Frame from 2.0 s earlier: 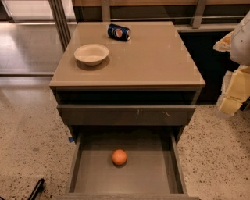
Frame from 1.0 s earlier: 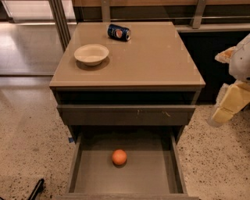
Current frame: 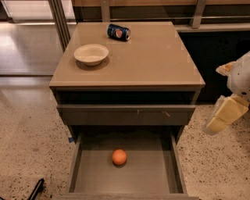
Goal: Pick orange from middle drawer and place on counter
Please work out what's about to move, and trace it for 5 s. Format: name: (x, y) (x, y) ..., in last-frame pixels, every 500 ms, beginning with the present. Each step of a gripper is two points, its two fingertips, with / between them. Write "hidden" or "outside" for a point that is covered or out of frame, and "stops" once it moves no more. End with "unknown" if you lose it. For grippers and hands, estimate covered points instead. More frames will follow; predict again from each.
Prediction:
robot gripper: (209, 132)/(217, 70) (190, 142)/(204, 93) (173, 146)/(187, 106) (172, 150)/(190, 110) (170, 158)/(196, 120) (162, 160)/(183, 123) (153, 160)/(171, 124) (153, 161)/(172, 126) (145, 168)/(164, 135) (135, 174)/(153, 142) (127, 176)/(143, 145)

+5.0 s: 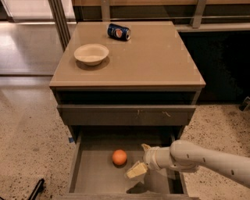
orange: (120, 157) (120, 157) (120, 157) (120, 157) (120, 157) (119, 157) (117, 157) (116, 157) (115, 157) (122, 154) (131, 149)
robot gripper: (127, 176)/(143, 145) (128, 178)/(144, 146) (125, 178)/(141, 146) (120, 175)/(133, 144) (115, 175)/(128, 144) (110, 173)/(122, 145) (109, 166)/(117, 149) (109, 166)/(116, 149) (108, 165)/(115, 149) (116, 163)/(122, 146) (124, 159)/(130, 141)

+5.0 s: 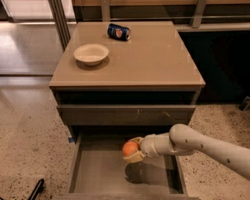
orange: (131, 149) (135, 147) (136, 145) (133, 137) (130, 122) (126, 105) (122, 87) (119, 79) (120, 79) (128, 70) (135, 67)
robot gripper: (124, 159)/(130, 141) (127, 157)/(133, 139) (129, 155)/(135, 135) (124, 148)/(131, 128) (121, 135)/(127, 111) (117, 118)/(124, 92) (112, 100)/(121, 73) (109, 91)/(118, 67) (109, 90)/(120, 66) (118, 82)/(130, 58) (124, 77)/(138, 55)

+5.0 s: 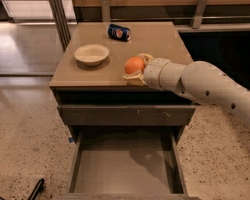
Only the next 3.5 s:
orange: (135, 67) (138, 63) (138, 55) (138, 50) (139, 50) (139, 50) (139, 51) (125, 37)
robot gripper: (124, 77)/(138, 55) (127, 73)/(141, 53) (127, 65)/(141, 45) (128, 59)/(141, 40) (128, 59)/(141, 40) (129, 59)/(142, 40) (128, 60)/(143, 40) (127, 70)/(152, 34)

